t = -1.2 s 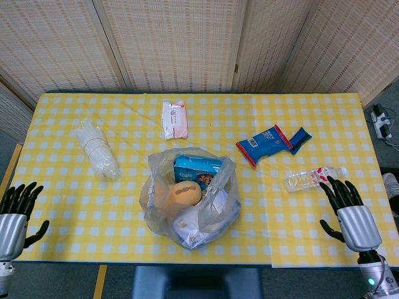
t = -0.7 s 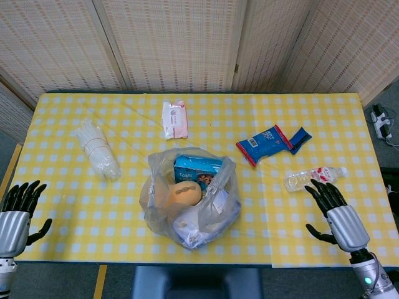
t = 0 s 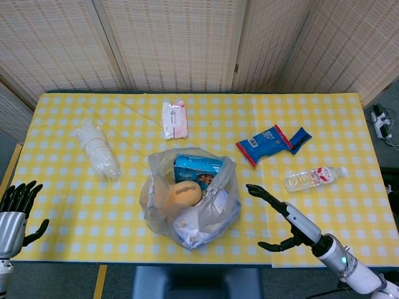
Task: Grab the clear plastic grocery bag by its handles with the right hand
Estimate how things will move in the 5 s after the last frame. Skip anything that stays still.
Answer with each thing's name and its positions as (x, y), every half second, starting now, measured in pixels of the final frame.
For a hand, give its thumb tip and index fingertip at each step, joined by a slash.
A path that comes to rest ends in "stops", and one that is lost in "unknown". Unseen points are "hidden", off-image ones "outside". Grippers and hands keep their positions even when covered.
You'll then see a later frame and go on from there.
left robot hand: (47, 220)/(42, 185) (44, 221)/(39, 186) (41, 222)/(35, 188) (41, 221)/(35, 188) (39, 221)/(33, 187) (38, 221)/(32, 187) (38, 222)/(31, 187) (37, 221)/(27, 186) (34, 222)/(24, 186) (32, 223)/(20, 186) (30, 223)/(17, 187)
right robot hand: (258, 243)/(249, 191) (244, 241)/(228, 189) (241, 238)/(225, 190) (239, 235)/(224, 190) (230, 234)/(214, 189) (220, 233)/(203, 188) (210, 231)/(191, 188) (197, 231)/(180, 189) (181, 231)/(166, 191) (166, 231)/(154, 190) (153, 224)/(142, 183)

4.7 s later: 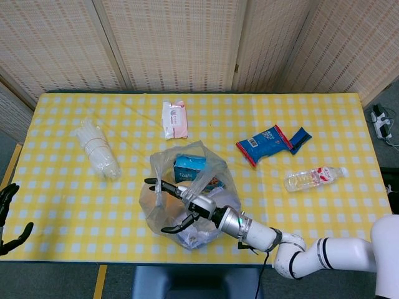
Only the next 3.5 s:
clear plastic grocery bag: (190, 196) (188, 195) (187, 195) (185, 196) (183, 196) (184, 195) (176, 191) (170, 189)
left robot hand: (31, 223)/(19, 186) (29, 224)/(16, 187) (28, 224)/(14, 186) (27, 224)/(13, 187) (25, 224)/(10, 187) (24, 225)/(8, 188) (27, 226)/(13, 189) (29, 226)/(16, 189)
right robot hand: (161, 230)/(149, 188) (147, 220)/(137, 179) (145, 216)/(132, 177) (132, 218)/(117, 185) (123, 206)/(111, 189) (137, 193)/(140, 197) (141, 185)/(147, 193) (140, 181)/(147, 189)

